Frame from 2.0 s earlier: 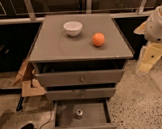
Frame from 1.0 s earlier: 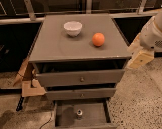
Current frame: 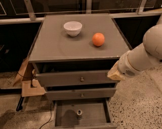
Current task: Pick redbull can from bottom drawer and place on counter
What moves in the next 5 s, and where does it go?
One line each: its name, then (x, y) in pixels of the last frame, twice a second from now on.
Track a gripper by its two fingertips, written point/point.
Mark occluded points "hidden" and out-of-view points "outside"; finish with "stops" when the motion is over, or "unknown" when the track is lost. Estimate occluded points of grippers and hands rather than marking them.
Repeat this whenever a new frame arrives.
robot gripper: (108, 76)/(109, 72) (106, 80)/(108, 75) (103, 89)/(105, 85) (98, 101)/(99, 98) (96, 105)/(97, 102) (95, 107)/(97, 104) (94, 109)/(95, 106) (93, 112)/(95, 109) (92, 114)/(94, 111) (91, 115)/(93, 112) (90, 116)/(92, 112)

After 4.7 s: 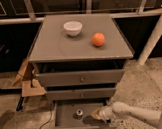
robot gripper: (91, 115)/(93, 112) (89, 117)/(92, 111) (88, 119)/(91, 111) (86, 123)/(92, 108) (85, 122)/(89, 108) (83, 122)/(87, 109) (82, 121)/(86, 108) (80, 121)/(84, 108) (79, 121)/(83, 108) (77, 121)/(81, 108) (76, 121)/(79, 108)

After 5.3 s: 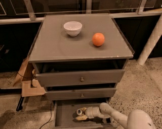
silver Red Bull can: (79, 115) (79, 114) (79, 114) (80, 114) (82, 111) (83, 107) (84, 104) (86, 100) (89, 93) (90, 88) (90, 86)
robot gripper: (76, 118)/(78, 110) (76, 116)/(78, 111) (76, 116)/(78, 111) (77, 115)/(79, 110) (78, 112)/(80, 106) (80, 108)/(83, 102) (81, 106)/(83, 100) (82, 102)/(85, 96) (84, 95)/(87, 88) (85, 90)/(89, 83) (85, 87)/(89, 80)

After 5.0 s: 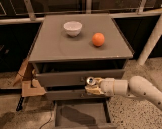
silver Red Bull can: (90, 86) (90, 79) (90, 74) (89, 68) (86, 58) (82, 48) (79, 42) (78, 41) (77, 41) stops
robot gripper: (85, 87)/(89, 80) (84, 80)/(89, 72) (84, 74)/(88, 67) (82, 69)/(87, 61) (78, 58)/(84, 51) (75, 48)/(80, 41) (72, 41)/(77, 35) (71, 40)/(76, 34) (71, 40)/(76, 34) (71, 40)/(76, 35) (70, 42)/(76, 36)

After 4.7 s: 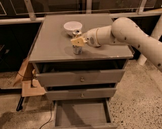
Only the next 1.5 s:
robot gripper: (71, 41)/(76, 36) (70, 43)/(76, 36) (70, 45)/(76, 37) (69, 46)/(76, 37)

